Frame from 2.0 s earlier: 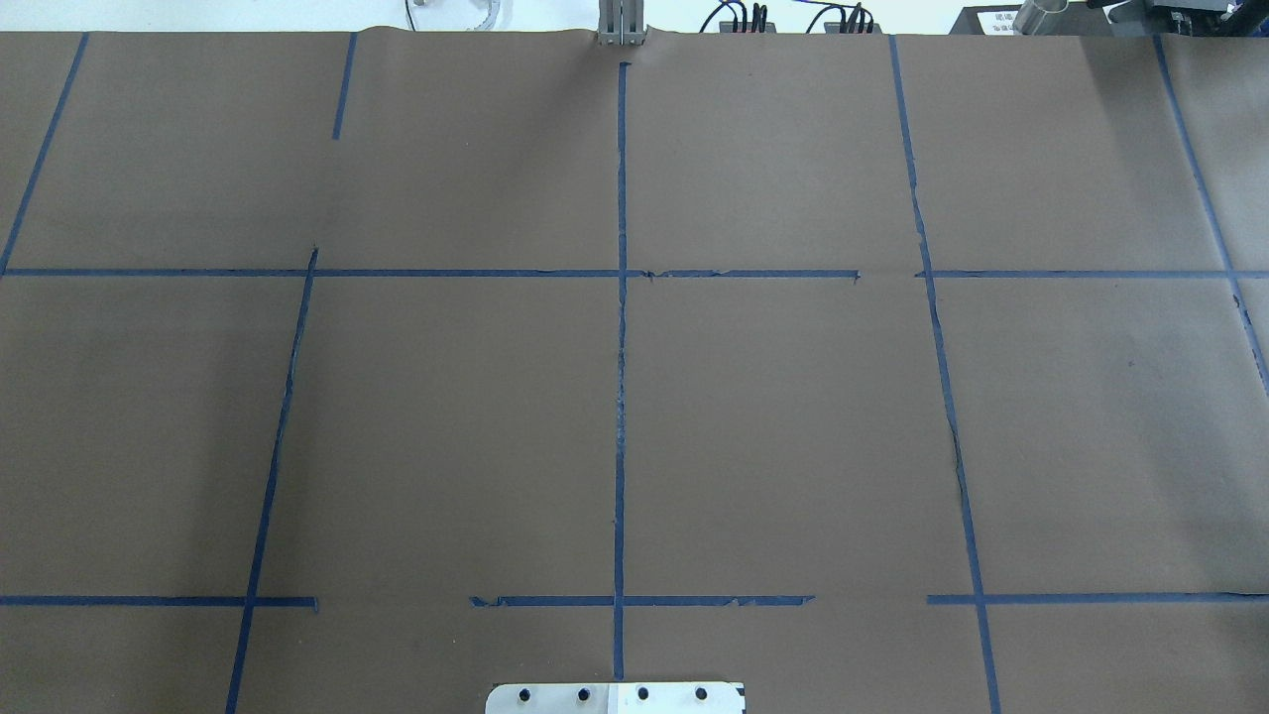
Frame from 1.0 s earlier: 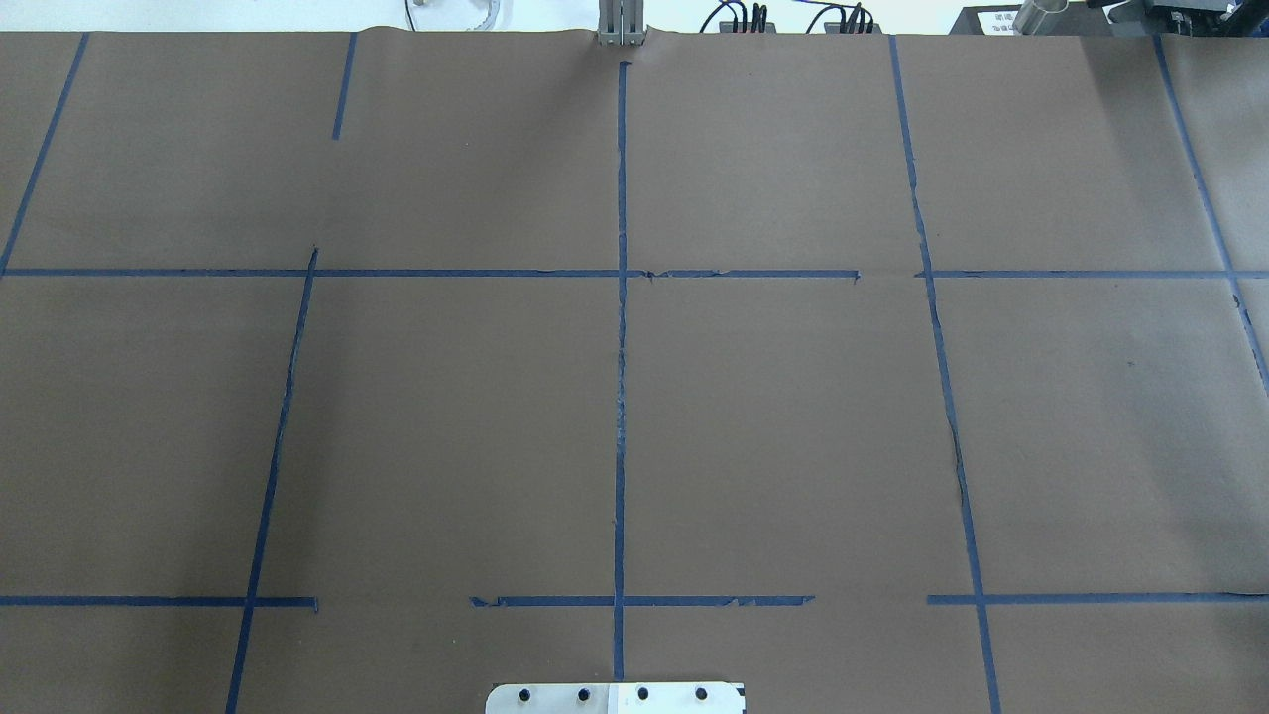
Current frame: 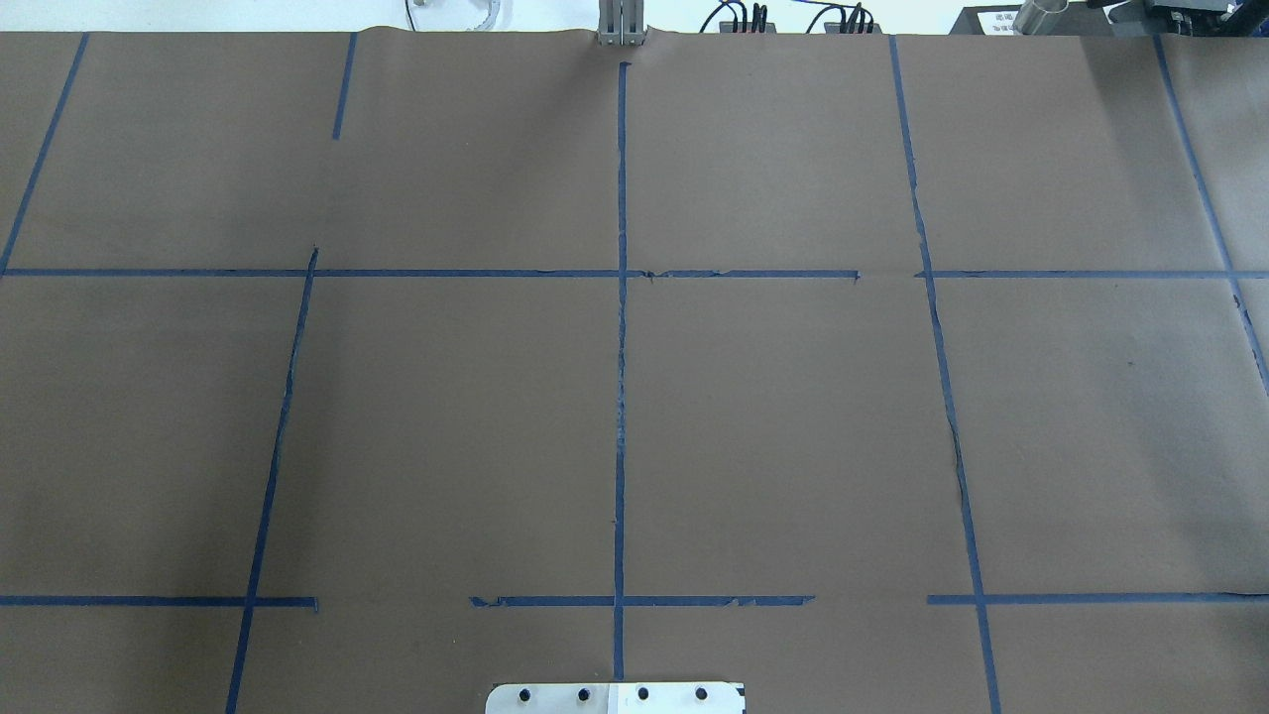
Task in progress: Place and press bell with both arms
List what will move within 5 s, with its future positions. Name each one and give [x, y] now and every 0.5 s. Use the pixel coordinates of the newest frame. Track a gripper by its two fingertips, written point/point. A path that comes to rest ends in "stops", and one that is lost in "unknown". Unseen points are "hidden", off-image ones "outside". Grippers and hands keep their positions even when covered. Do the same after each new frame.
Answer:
light blue bell: hidden hidden hidden hidden hidden hidden hidden hidden hidden [39, 422] [191, 357]
robot's left gripper: outside outside outside outside outside outside outside outside outside outside/[46, 435] [150, 338]/[200, 340]

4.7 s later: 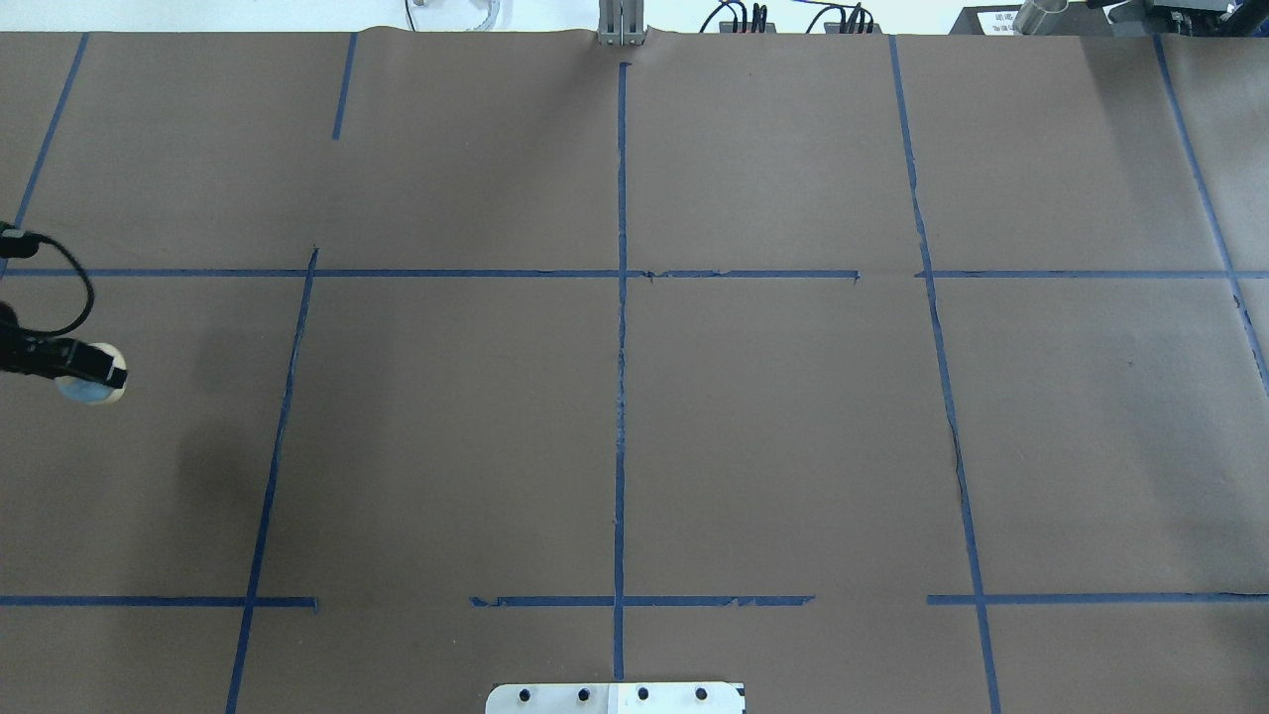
light blue bell: [91, 375] [287, 340] [469, 341] [529, 326] [587, 311] [620, 301] stops
robot's left gripper: [65, 379]/[114, 385] [258, 331]/[310, 329] [444, 345]/[498, 334] [564, 317]/[615, 304] [596, 301]/[644, 290] [597, 310]/[645, 299] [590, 310]/[658, 295] [582, 292]/[653, 278] [455, 294]/[530, 289] [222, 265]/[297, 283] outside

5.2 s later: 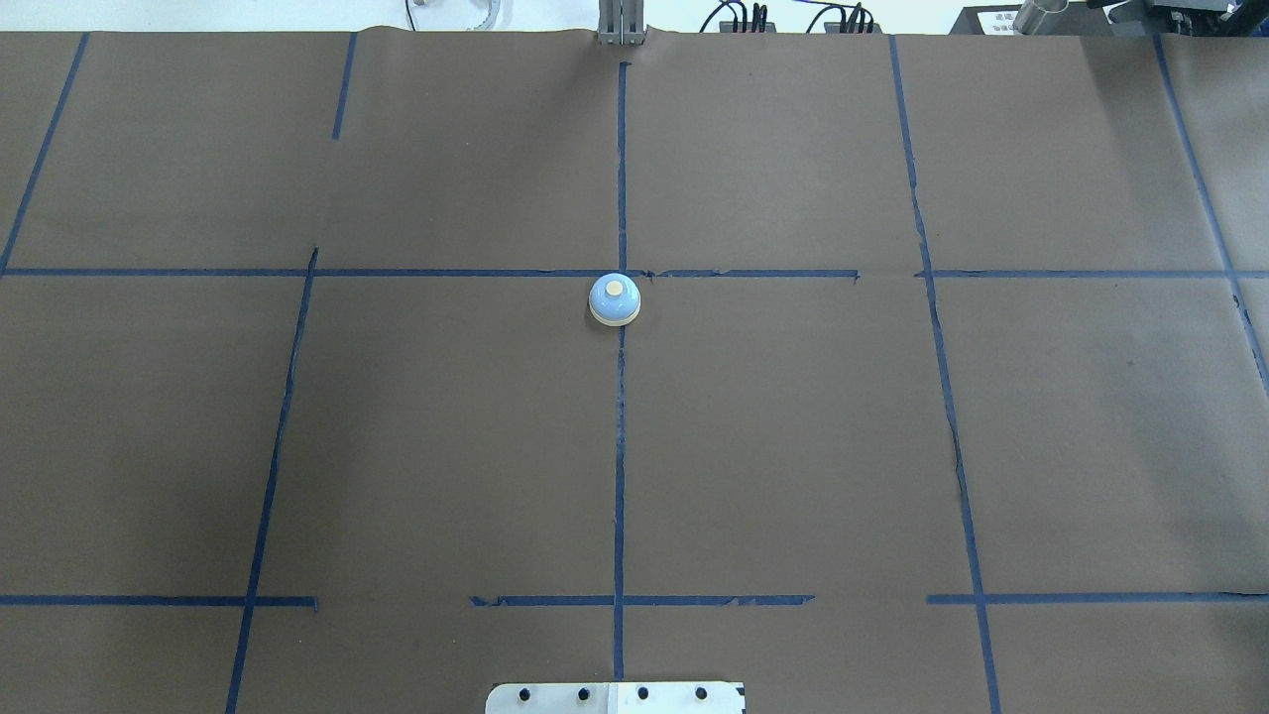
robot's right gripper: outside outside outside outside [1066, 287]/[1146, 282] [795, 309]/[876, 301] [622, 309]/[687, 311] [594, 302]/[599, 303] [614, 276]/[614, 276] stops

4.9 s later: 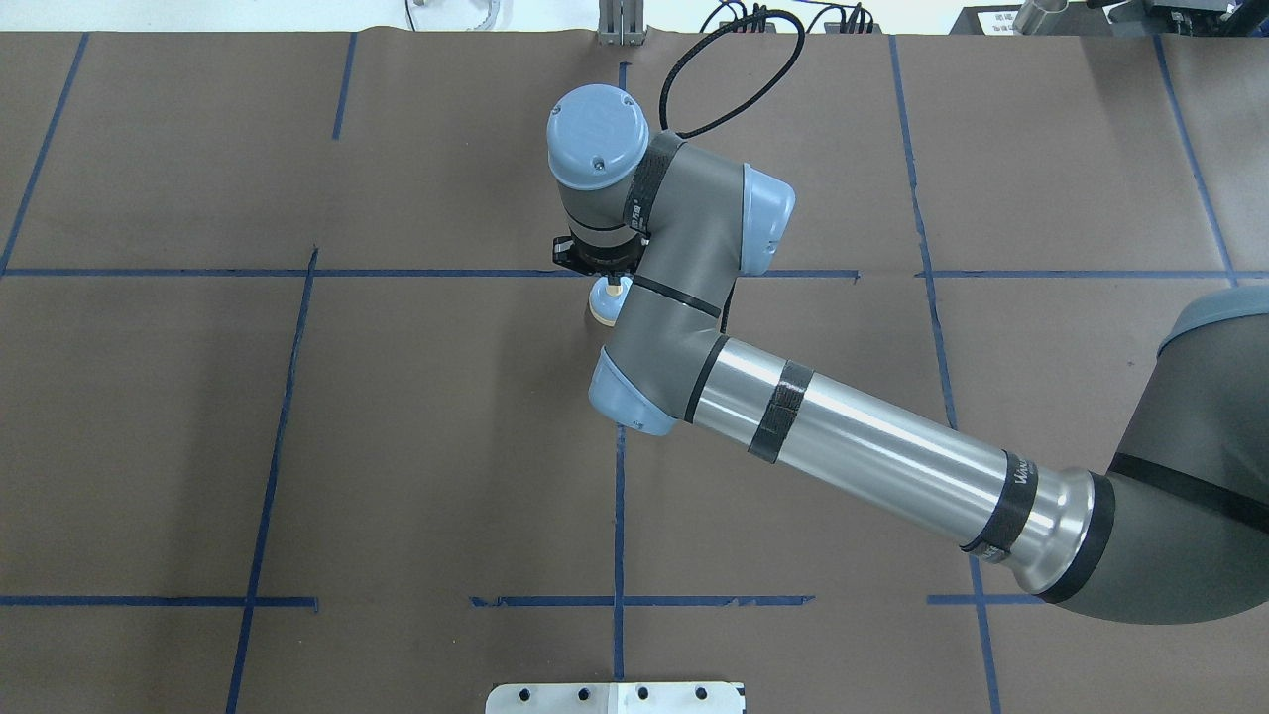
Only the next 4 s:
robot's right gripper: [612, 280]/[612, 280] [613, 290]/[613, 290] [595, 272]/[595, 272] [602, 225]/[620, 226] [732, 198]/[803, 191] [940, 222]/[1010, 195] [1157, 253]/[1221, 220] outside outside

